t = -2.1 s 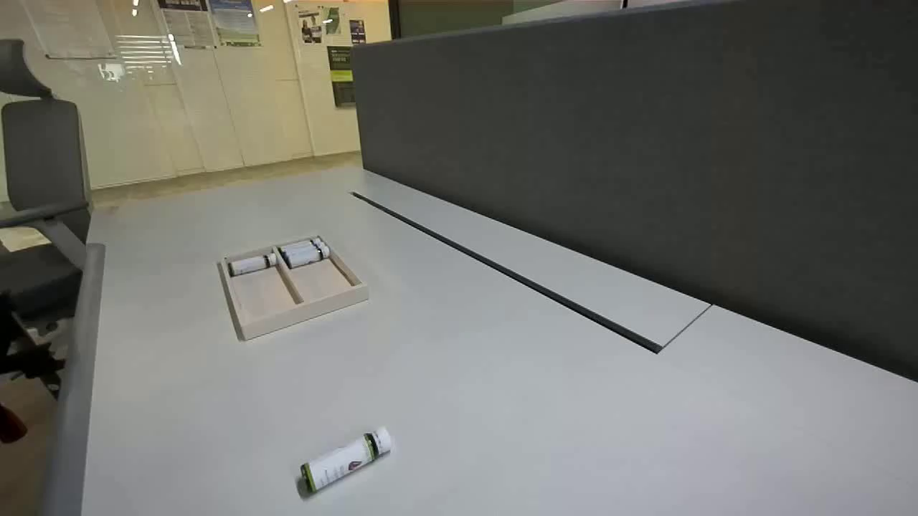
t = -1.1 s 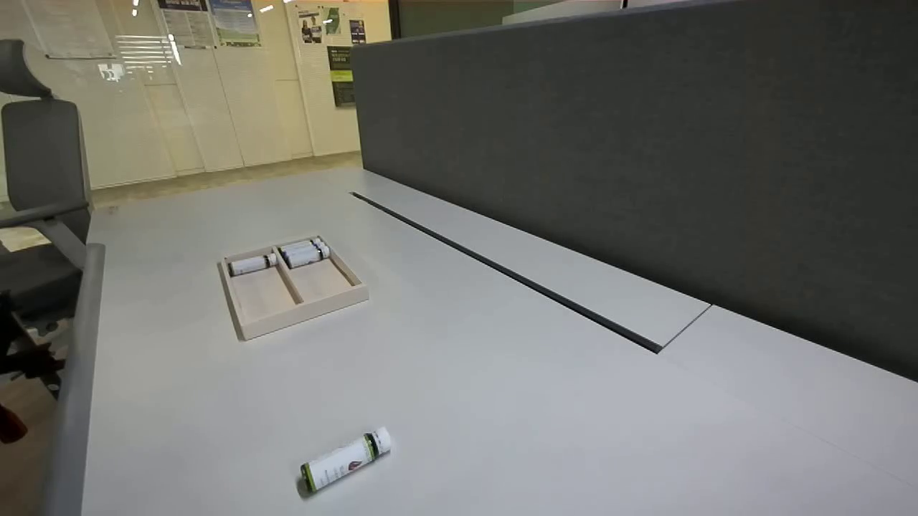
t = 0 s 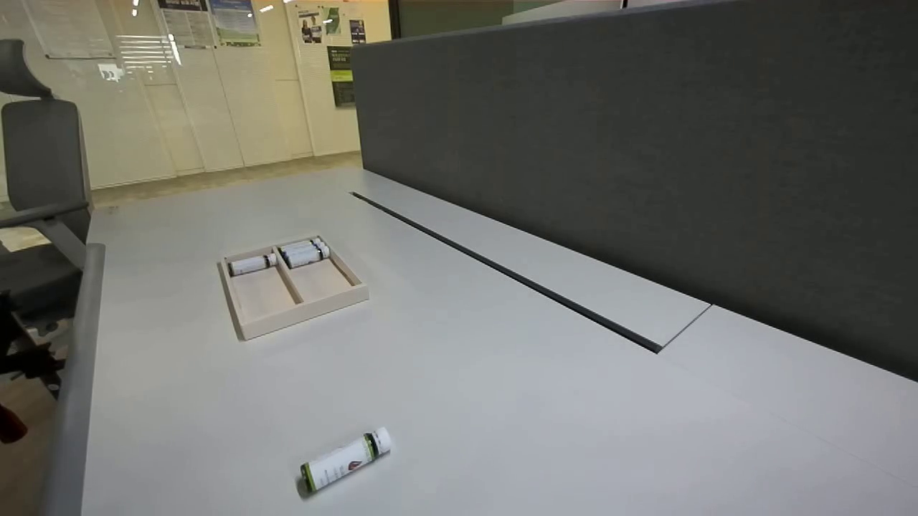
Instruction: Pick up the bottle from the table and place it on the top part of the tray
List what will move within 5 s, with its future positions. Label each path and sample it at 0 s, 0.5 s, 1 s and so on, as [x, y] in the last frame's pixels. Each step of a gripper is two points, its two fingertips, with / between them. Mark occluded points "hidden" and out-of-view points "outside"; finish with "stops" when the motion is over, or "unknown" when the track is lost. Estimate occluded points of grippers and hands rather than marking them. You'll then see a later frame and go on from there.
white bottle with green label: [346, 460] [346, 460] [346, 460] [346, 460] [346, 460] [346, 460] [346, 459] [346, 454] [346, 391] [347, 328] [336, 280]
gripper: outside outside [273, 145]/[239, 137] [310, 373]/[280, 319] [327, 385]/[296, 329] [322, 447]/[291, 384] [354, 493]/[322, 437] [356, 480]/[343, 457] [360, 447]/[350, 430] [364, 341]/[354, 333] [346, 284]/[337, 278]

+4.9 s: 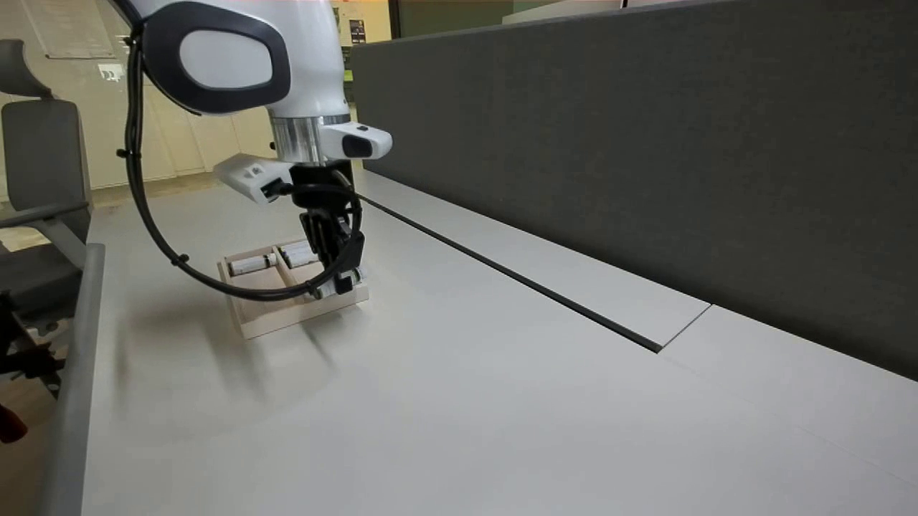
white bottle with green label: [336, 284] [336, 257] [328, 259] [324, 261] [323, 259] [320, 256] [317, 253] [314, 253] [311, 255] [304, 256] [296, 258]
gripper: [346, 291]/[337, 284] [343, 264]/[335, 259] [331, 268]/[323, 263] [331, 269]/[324, 263] [330, 269]/[322, 263] [333, 266]/[326, 261] [329, 261]/[321, 256] [324, 259]/[317, 254] [323, 261]/[316, 256] [321, 263]/[314, 257] [310, 261]/[303, 256]

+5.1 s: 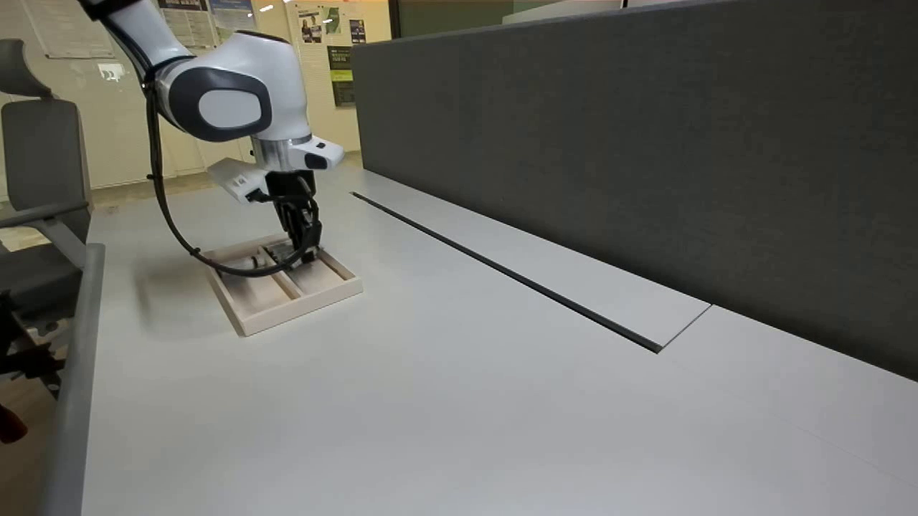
gripper: [309, 261]/[302, 256] [304, 259]/[297, 254] [302, 255]/[295, 250] [300, 258]/[294, 253] [302, 264]/[289, 254] [307, 252]/[292, 240] [310, 258]/[308, 256] [305, 268]/[305, 268] [302, 268]/[302, 268] [300, 260]/[300, 260] [313, 235]/[312, 234]

